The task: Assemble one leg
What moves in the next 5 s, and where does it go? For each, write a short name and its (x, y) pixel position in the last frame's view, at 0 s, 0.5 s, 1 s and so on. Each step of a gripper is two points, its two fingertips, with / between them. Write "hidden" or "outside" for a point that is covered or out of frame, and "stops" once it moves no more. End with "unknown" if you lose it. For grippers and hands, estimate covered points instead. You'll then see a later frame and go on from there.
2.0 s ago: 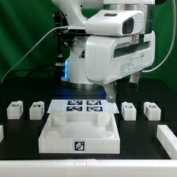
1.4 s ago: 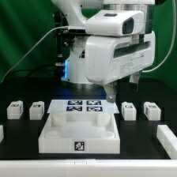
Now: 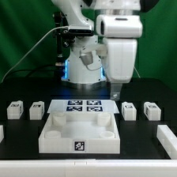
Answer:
white square tabletop: (80, 131) (80, 131) (80, 131) (80, 131) (80, 131) (80, 131) (80, 132) (80, 134) (83, 135) (92, 138) (118, 142)
gripper: (108, 101)/(104, 93) (89, 115)/(89, 106) (92, 109)/(94, 99) (90, 113)/(91, 103) (86, 121)/(87, 111) (78, 127)/(80, 117) (79, 124)/(79, 120) (79, 122)/(79, 121) (79, 122)/(79, 121) (87, 126)/(87, 125) (118, 133)/(117, 132)

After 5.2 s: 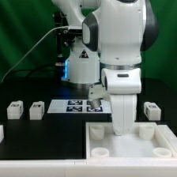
gripper: (119, 133)/(119, 132) (120, 134)/(119, 131) (121, 139)/(118, 126) (121, 140)/(118, 126) (124, 129)/(125, 117) (145, 111)/(162, 104) (147, 110)/(171, 106) (153, 107)/outside (148, 107)/(173, 106) (147, 111)/(170, 112) (145, 112)/(168, 113)

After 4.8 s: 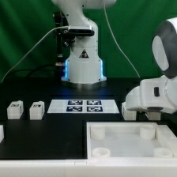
white table leg with tags: (152, 111) (152, 111) (153, 111) (153, 111) (154, 96) (156, 80) (157, 65) (148, 50) (144, 40) (160, 50) (172, 68)
gripper: (146, 112)/(169, 113) (145, 112)/(167, 113) (151, 112)/(161, 113) (151, 112)/(161, 113) (152, 110)/(163, 110) (159, 85)/(171, 85) (152, 58)/(166, 57) (152, 46)/(166, 45) (133, 23)/(148, 24) (156, 40)/(172, 37) (162, 54)/outside

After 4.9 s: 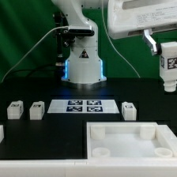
white table leg with tags: (171, 65) (175, 77) (175, 87) (175, 96) (175, 111) (168, 120) (167, 124) (166, 130) (166, 136) stops
gripper: (162, 53)/outside (163, 60)/outside (173, 76)/outside (171, 80)/outside (174, 97)/outside (159, 107)/(175, 106) (159, 112)/(175, 110) (159, 116)/(175, 114) (158, 124)/(173, 122) (157, 124)/(174, 123) (148, 125)/outside

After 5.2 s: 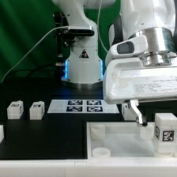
gripper: (147, 125)/outside (147, 125)/outside (146, 115)/outside (149, 108)/outside (148, 124)/outside (152, 126)/outside (157, 125)/(175, 126) (161, 125)/(173, 129) (170, 126)/(175, 131) (156, 124)/outside (149, 126)/outside

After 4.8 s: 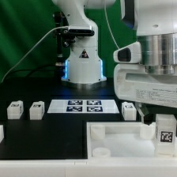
gripper: (151, 125)/outside (149, 128)/outside (161, 128)/outside (162, 128)/(175, 133) (164, 128)/(171, 134) (157, 129)/outside (149, 132)/outside (149, 134)/outside (157, 133)/(174, 133) (156, 131)/(171, 135) (161, 130)/(166, 136)

